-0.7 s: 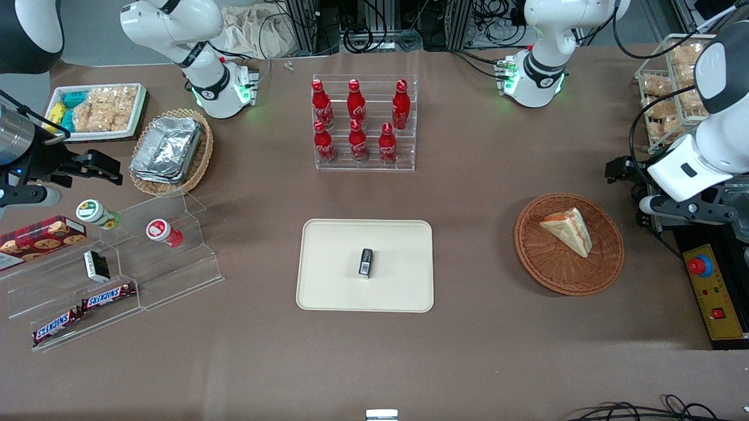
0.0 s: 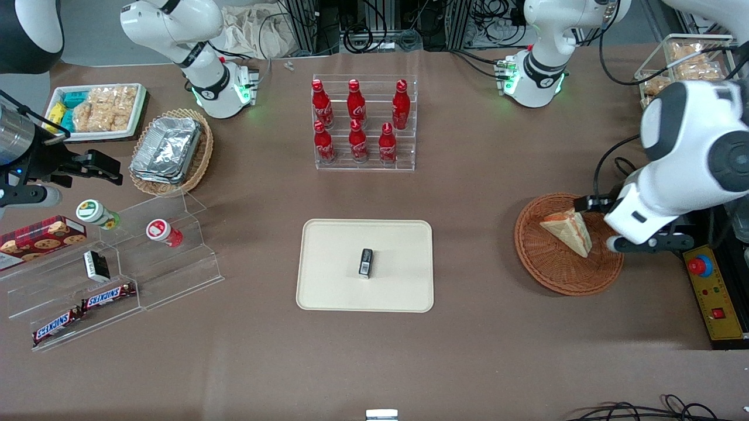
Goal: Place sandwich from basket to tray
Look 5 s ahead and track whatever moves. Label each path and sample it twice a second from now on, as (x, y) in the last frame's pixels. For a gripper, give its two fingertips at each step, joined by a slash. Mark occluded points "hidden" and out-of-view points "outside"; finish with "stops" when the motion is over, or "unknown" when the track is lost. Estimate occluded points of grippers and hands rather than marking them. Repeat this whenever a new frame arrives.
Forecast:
wrapped triangular sandwich: (569, 230) (569, 230) (569, 230) (569, 230) (574, 230) (582, 229) hidden hidden hidden hidden (410, 269)
right gripper: (577, 210)/(576, 199) (568, 222)/(575, 209) (560, 232)/(574, 219) (562, 236)/(575, 224) (569, 237)/(580, 225) (544, 241)/(556, 231) (478, 252)/(493, 246) (413, 263)/(430, 262) (416, 262)/(433, 261) (433, 259)/(451, 257) (451, 255)/(468, 253)

